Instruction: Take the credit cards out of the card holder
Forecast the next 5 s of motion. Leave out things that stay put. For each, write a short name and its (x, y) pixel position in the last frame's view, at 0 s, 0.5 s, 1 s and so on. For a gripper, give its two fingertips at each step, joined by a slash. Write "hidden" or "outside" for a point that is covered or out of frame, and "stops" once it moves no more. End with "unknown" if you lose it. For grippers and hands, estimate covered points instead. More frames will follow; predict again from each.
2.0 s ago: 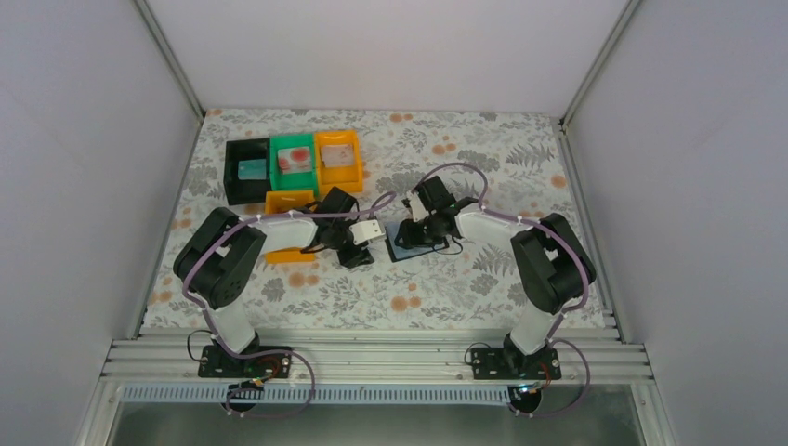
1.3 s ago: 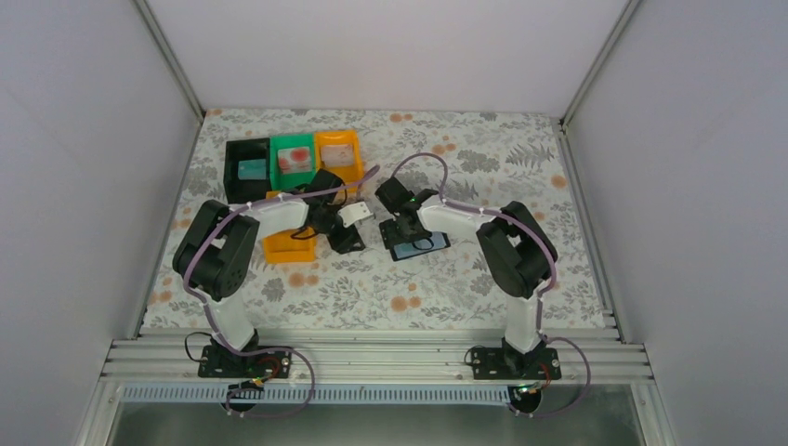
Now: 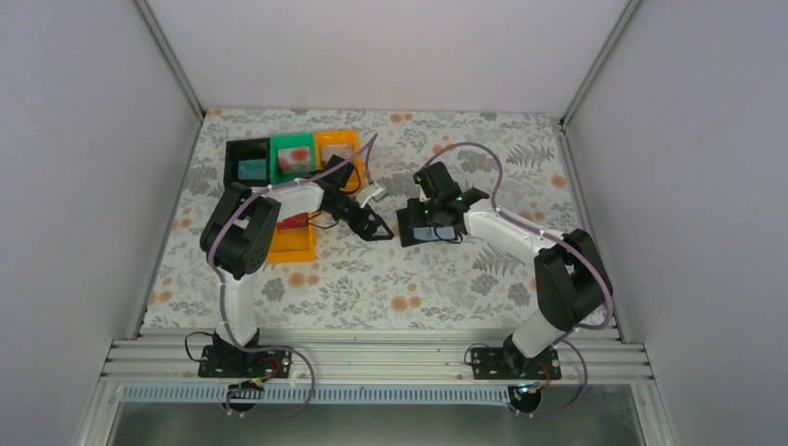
black card holder with blue sleeves: (428, 227) (416, 213) (406, 211) (404, 207) (403, 204) (397, 194) (387, 203) (395, 192) (401, 184) (394, 185) (392, 178)
robot's left gripper: (380, 221)/(393, 236) (391, 216)/(399, 225) (398, 214)/(398, 215) (398, 209)/(398, 209) (392, 201)/(392, 202) (353, 180)/(353, 182) (365, 169)/(365, 170) (382, 169)/(382, 170) (386, 164)/(386, 165) (387, 164)/(387, 165) (386, 157)/(386, 157)
robot's right gripper: (413, 212)/(414, 212) (410, 200)/(411, 200) (402, 202)/(407, 202) (411, 193)/(429, 188) (447, 183)/(473, 175) (444, 209)/(459, 170) (423, 224)/(435, 178) (399, 225)/(415, 176) (401, 223)/(424, 177) (405, 224)/(430, 176) (394, 217)/(426, 170)

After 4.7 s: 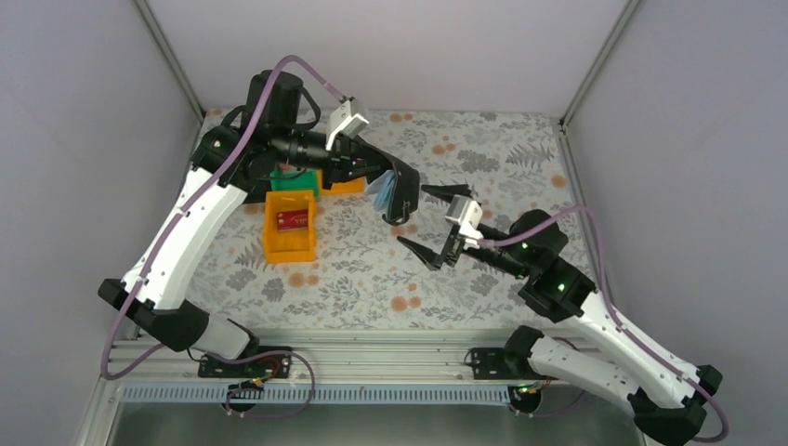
black card holder with blue sleeves: (392, 186) (392, 171) (393, 157) (385, 164) (377, 172) (367, 188) (366, 198) (365, 202) (365, 201) (370, 194) (375, 192)
robot's left gripper: (387, 162)/(387, 163) (388, 154)/(388, 155) (388, 153)/(389, 153) (385, 163)/(386, 163) (366, 160)/(375, 201) (351, 155)/(363, 189) (354, 188)/(354, 189) (350, 189)/(350, 189) (354, 193)/(354, 194) (353, 189)/(353, 190) (309, 151)/(329, 165)
robot's right gripper: (398, 234)/(423, 185) (387, 209)/(419, 165) (396, 177)/(420, 152) (407, 157)/(409, 156) (390, 154)/(391, 153) (375, 176)/(376, 174) (379, 185)/(380, 183) (395, 228)/(411, 190) (387, 225)/(396, 187) (387, 196)/(388, 192) (410, 172)/(412, 171)

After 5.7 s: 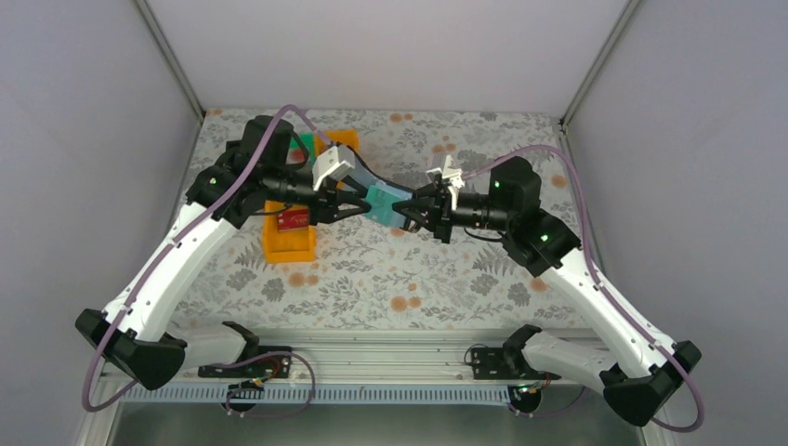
black card holder with blue sleeves: (377, 197) (380, 204) (379, 201) (380, 201) (383, 199) (386, 196) (408, 163) (402, 139) (404, 123) (411, 118) (414, 116)
teal credit card: (385, 206) (382, 210) (380, 209) (377, 209) (370, 206) (364, 203) (313, 164) (254, 153) (238, 145) (247, 144) (249, 146)
robot's left gripper: (367, 193)/(370, 205) (367, 211)/(367, 211) (366, 208)/(366, 208) (364, 206)/(364, 212) (363, 208)/(363, 208) (353, 202)/(353, 202) (312, 164)/(312, 164) (240, 176)/(240, 176) (227, 148)/(227, 148) (242, 150)/(242, 150) (243, 146)/(243, 146)
robot's right gripper: (393, 204)/(394, 201) (391, 209)/(391, 205) (389, 220)/(391, 206) (392, 214)/(392, 211) (392, 216)/(392, 213) (405, 206)/(406, 203) (424, 177)/(425, 176) (410, 150)/(411, 150) (411, 137)/(413, 137) (416, 127)/(418, 127) (419, 123)/(420, 124)

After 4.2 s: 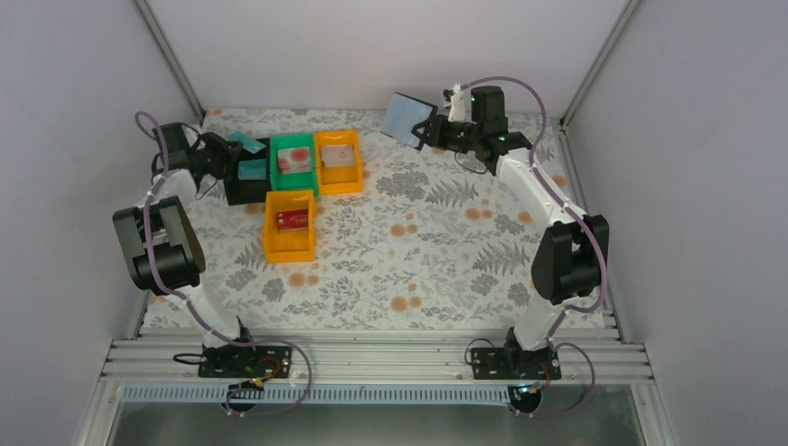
teal credit card: (246, 143) (248, 145) (249, 149) (250, 156) (251, 162) (253, 166) (253, 168) (252, 169) (252, 169) (252, 169) hidden
robot's left gripper: (240, 144)/(240, 144) (241, 148)/(241, 148) (244, 148)/(244, 148) (246, 158)/(246, 158) (248, 159)/(248, 159) (252, 160)/(254, 155) (250, 168)/(259, 144) (238, 125)/(254, 112) (259, 152)/(263, 157) (250, 175)/(250, 175) (257, 184)/(257, 184)

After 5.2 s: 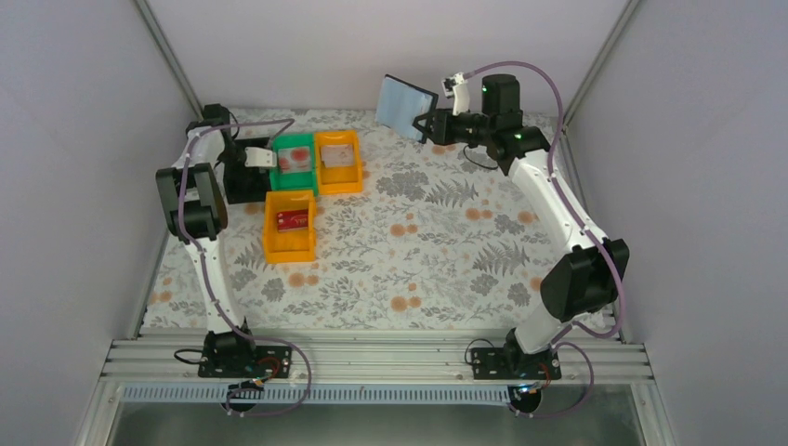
black card holder with blue sleeves: (405, 108) (403, 105) (373, 99) (346, 121) (344, 136) (347, 138) (350, 140) (352, 142) (354, 143) (354, 137) (354, 127)
robot's left gripper: (258, 171)/(258, 171) (255, 160)/(255, 169) (247, 65)/(272, 109) (329, 114)/(336, 149) (334, 127)/(335, 164) (335, 140)/(335, 140) (336, 138)/(336, 139) (341, 138)/(341, 139) (344, 138)/(344, 138) (344, 138)/(344, 139) (353, 127)/(355, 140)
robot's right gripper: (414, 120)/(416, 120) (411, 118)/(413, 117) (391, 113)/(392, 111) (365, 134)/(365, 132) (368, 147)/(368, 145) (369, 149)/(369, 147) (387, 144)/(392, 128) (387, 154)/(392, 125) (382, 152)/(385, 135) (384, 139)/(386, 134) (371, 134)/(371, 132)

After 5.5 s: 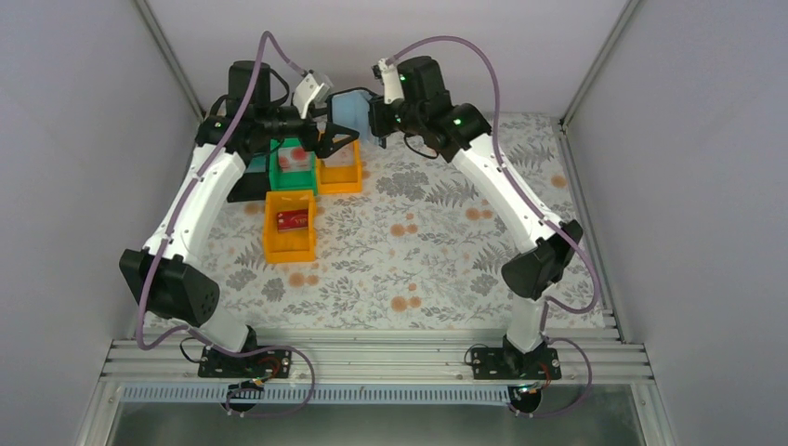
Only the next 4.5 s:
black card holder with blue sleeves: (353, 116) (351, 117) (369, 123) (391, 123) (380, 124) (368, 124) (366, 123) (370, 126) (361, 121) (362, 122)
robot's left gripper: (339, 105)/(357, 133) (331, 106)/(357, 129) (308, 108)/(331, 131) (343, 103)/(351, 121) (362, 138)/(364, 147) (360, 135)/(361, 146) (345, 113)/(348, 127) (354, 121)/(356, 129) (315, 84)/(327, 100) (353, 115)/(357, 132)
robot's right gripper: (365, 105)/(367, 105) (355, 111)/(357, 111) (373, 114)/(374, 113) (390, 121)/(392, 120) (368, 126)/(370, 125) (364, 122)/(365, 120) (362, 123)/(362, 121) (362, 129)/(362, 127) (367, 117)/(368, 116) (366, 119)/(367, 118)

